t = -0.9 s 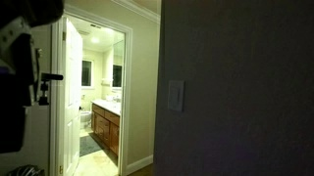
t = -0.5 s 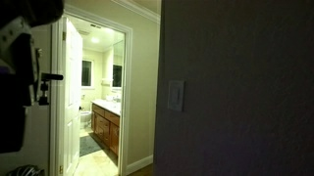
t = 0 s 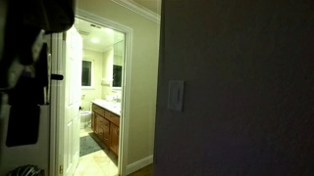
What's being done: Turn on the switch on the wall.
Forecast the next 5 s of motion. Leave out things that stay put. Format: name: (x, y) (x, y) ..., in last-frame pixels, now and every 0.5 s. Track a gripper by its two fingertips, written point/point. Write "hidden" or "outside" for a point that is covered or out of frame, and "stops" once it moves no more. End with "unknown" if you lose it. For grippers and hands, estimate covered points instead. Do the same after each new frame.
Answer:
gripper: outside/(23, 146) (98, 127)/(88, 122) (133, 118)/(120, 112) (141, 113)/(128, 108) (142, 113)/(128, 108) (150, 110)/(135, 105) (159, 103)/(148, 100) (167, 102)/(164, 101) (171, 97)/(170, 97) (175, 96)/(174, 96) (178, 97)/(177, 97)

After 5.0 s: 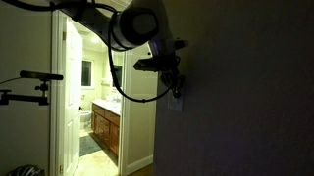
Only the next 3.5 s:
gripper: (178, 97)/(177, 97) (178, 97)/(177, 97) (178, 97)/(177, 97) (178, 97)/(177, 97) (178, 97)/(177, 97) (178, 97)/(177, 97) (169, 102)/(168, 102) (144, 109)/(142, 108)

